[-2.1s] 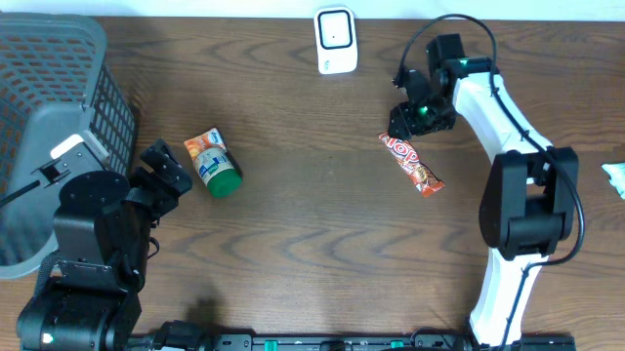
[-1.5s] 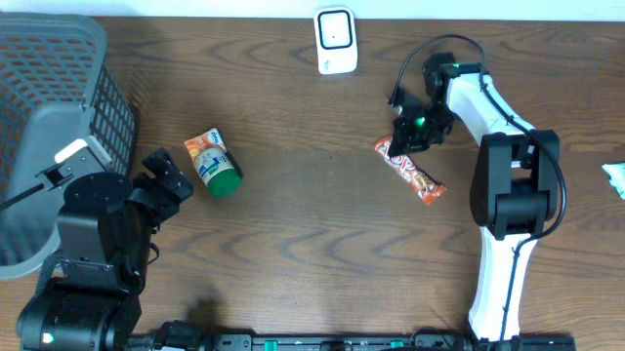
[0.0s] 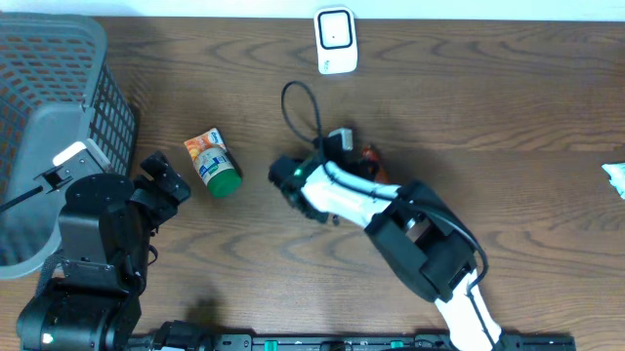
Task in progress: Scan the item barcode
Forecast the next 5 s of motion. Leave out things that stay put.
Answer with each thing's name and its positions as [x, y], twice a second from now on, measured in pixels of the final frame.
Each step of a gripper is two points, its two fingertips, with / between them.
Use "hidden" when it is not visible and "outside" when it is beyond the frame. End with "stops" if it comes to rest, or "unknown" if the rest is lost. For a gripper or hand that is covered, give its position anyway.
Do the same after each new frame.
red candy bar: [374, 171] [359, 191] [344, 210] [338, 218] [338, 218] [332, 224] [322, 234] [312, 244] [309, 247] [309, 247] [316, 249]
robot's left gripper: [107, 191]/[161, 156] [107, 192]/[161, 157] [106, 189]/[160, 154] [98, 174]/[154, 140] [93, 170]/[153, 138] [97, 177]/[157, 146] [99, 183]/[159, 152] [99, 183]/[159, 153] [99, 184]/[159, 153] [100, 189]/[160, 158] [102, 197]/[161, 165]
robot's right gripper: [376, 165]/[376, 165] [342, 187]/[342, 187] [319, 211]/[321, 204] [304, 234]/[305, 211] [309, 228]/[344, 195] [330, 222]/[352, 210] [340, 198]/[340, 198] [326, 237]/[326, 237] [306, 233]/[306, 233] [304, 231]/[304, 231] [304, 251]/[304, 251]

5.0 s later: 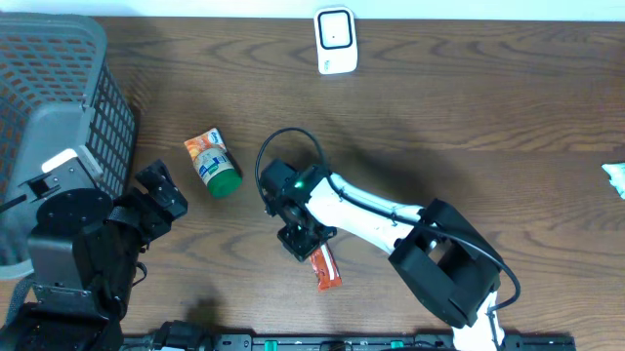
red candy bar: [316, 249] [316, 249] [316, 249] [316, 249] [316, 249] [316, 251] [313, 262] stops
robot's left gripper: [102, 197]/[161, 165] [102, 197]/[161, 165] [103, 199]/[161, 167] [103, 205]/[162, 173] [103, 205]/[162, 174] [104, 208]/[163, 177] [104, 209]/[163, 177] [104, 209]/[163, 178] [215, 176]/[217, 175] [303, 200]/[304, 200] [315, 238]/[316, 238]
robot's right gripper: [304, 251]/[304, 251] [314, 202]/[314, 202] [306, 221]/[306, 221] [302, 240]/[302, 240] [313, 209]/[313, 209] [312, 230]/[312, 230] [310, 239]/[310, 239] [295, 245]/[322, 229] [355, 227]/[355, 227] [403, 187]/[403, 187] [405, 188]/[405, 188]

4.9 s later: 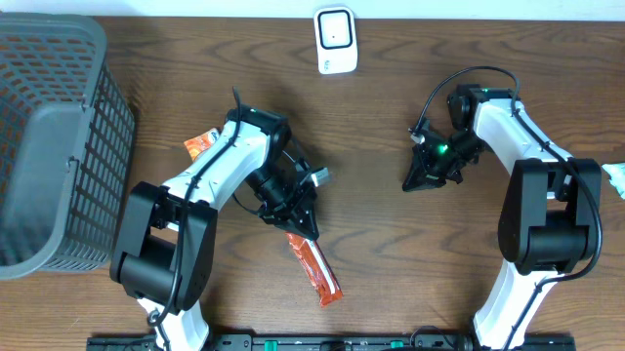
red candy bar: [313, 262] [313, 262] [313, 262] [301, 264] [295, 264] [295, 264] [295, 264] [296, 253] [297, 225] [299, 196] [303, 154]
robot's left gripper: [315, 238]/[316, 238] [315, 235]/[316, 235] [314, 237]/[315, 237] [291, 255]/[292, 255] [285, 172]/[287, 172] [231, 153]/[254, 160] [203, 170]/[233, 177] [202, 179]/[232, 186] [196, 178]/[228, 184] [182, 176]/[241, 188] [182, 179]/[241, 191]
robot's right gripper: [405, 188]/[405, 188] [405, 188]/[405, 188] [406, 188]/[406, 188] [405, 189]/[405, 189] [374, 200]/[396, 205] [310, 264]/[333, 242] [305, 298]/[330, 257] [311, 271]/[311, 271] [311, 261]/[311, 261] [306, 233]/[306, 233] [297, 159]/[297, 159]

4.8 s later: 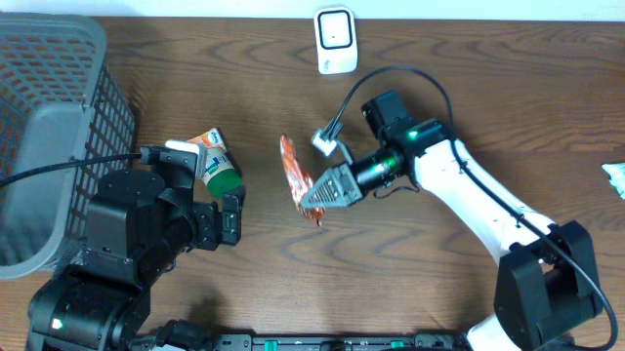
red candy bar: [300, 179] [308, 116] [316, 52] [322, 42] [337, 47] [336, 56] [343, 61] [347, 52] [359, 8] [324, 5] [335, 11]
robot's right gripper: [303, 198]/[303, 198] [298, 121]/[298, 121] [318, 66]/[318, 66] [323, 67]/[323, 67] [342, 64]/[342, 64] [333, 73]/[333, 73] [343, 77]/[343, 77] [344, 66]/[344, 66] [358, 15]/[358, 15] outside [331, 29]/[331, 29]

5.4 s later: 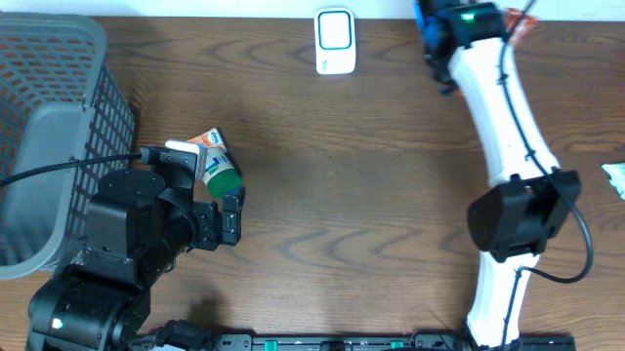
red candy bar: [491, 49] [586, 132] [585, 150] [589, 161] stops
white bottle with green lid: [218, 172] [218, 172] [218, 172] [218, 172] [218, 172] [218, 172] [218, 172] [218, 172] [222, 175] [265, 175] [323, 184]
robot's right gripper: [490, 77]/[490, 77] [612, 152]/[612, 152] [589, 148]/outside [462, 39]/[493, 67] [276, 120]/[316, 109] [234, 165]/[271, 141] [209, 197]/[242, 168] [206, 192]/[237, 164] [225, 191]/[244, 174] [266, 186]/[289, 172] [310, 201]/[337, 190]

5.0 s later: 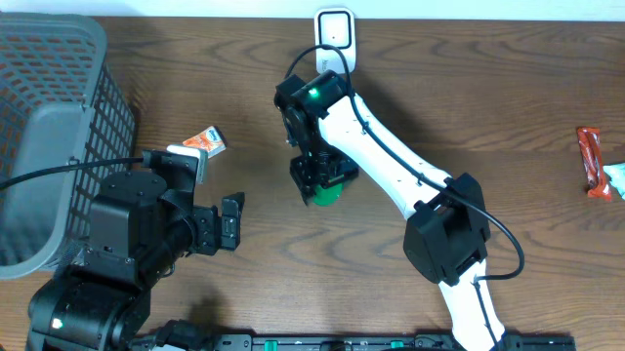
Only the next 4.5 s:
white bottle with green lid: [323, 184] [335, 207] [353, 235] stops
robot's right gripper: [310, 201]/[337, 190] [324, 226]/[350, 217] [340, 247]/[376, 238] [326, 234]/[370, 224] [327, 190]/[365, 165] [313, 122]/[332, 77] [368, 137]/[379, 69] [359, 203]/[365, 150] [364, 263]/[356, 212] [362, 259]/[355, 211]

